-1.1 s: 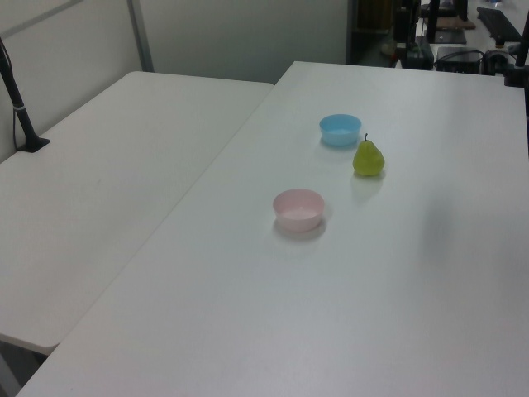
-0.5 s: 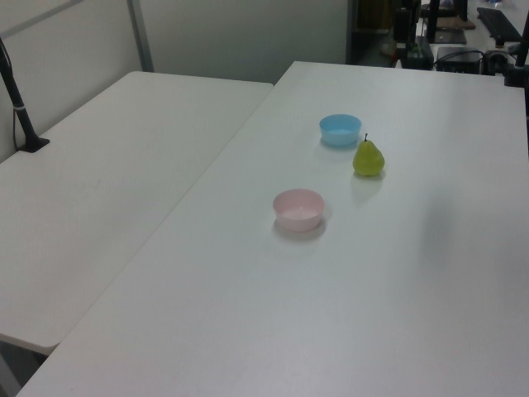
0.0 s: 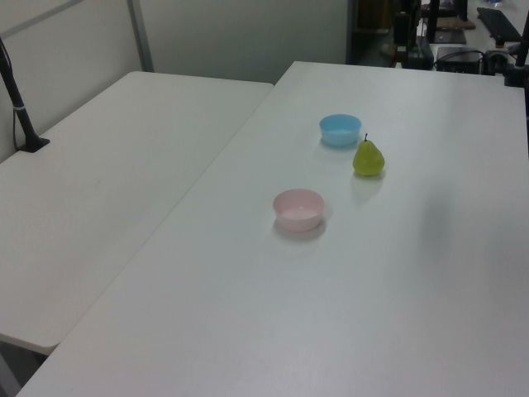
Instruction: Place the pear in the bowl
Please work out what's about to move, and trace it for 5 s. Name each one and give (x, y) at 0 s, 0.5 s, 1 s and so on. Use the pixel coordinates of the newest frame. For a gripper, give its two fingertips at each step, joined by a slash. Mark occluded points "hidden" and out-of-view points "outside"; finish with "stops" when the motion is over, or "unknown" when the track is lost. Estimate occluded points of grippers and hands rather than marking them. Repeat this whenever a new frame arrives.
green pear: (369, 159) (369, 159) (369, 159) (369, 159) (367, 159) (365, 154) (356, 120) (334, 119) (311, 161) (297, 186) (298, 202)
gripper: (411, 46)/(402, 62) (399, 64)/(396, 80) (387, 104)/(383, 120) (374, 144)/(363, 161) (372, 157)/(363, 173) (370, 156)/(362, 170) (363, 119)/(354, 132) (339, 116)/(328, 129) (316, 160)/(306, 176) (301, 184)/(292, 200) (302, 202)/(294, 219)

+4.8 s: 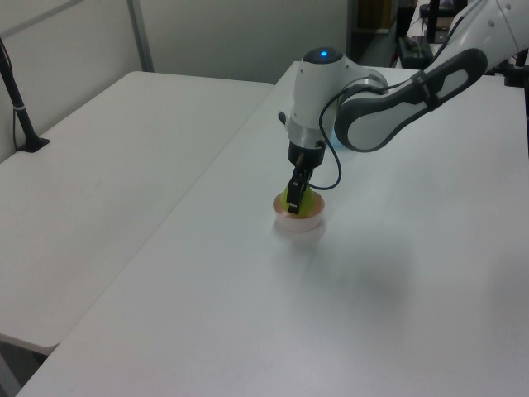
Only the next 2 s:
gripper: (301, 195)/(293, 212) (302, 200)/(293, 220) (295, 176)/(284, 197) (330, 115)/(320, 135) (385, 57)/(376, 74)

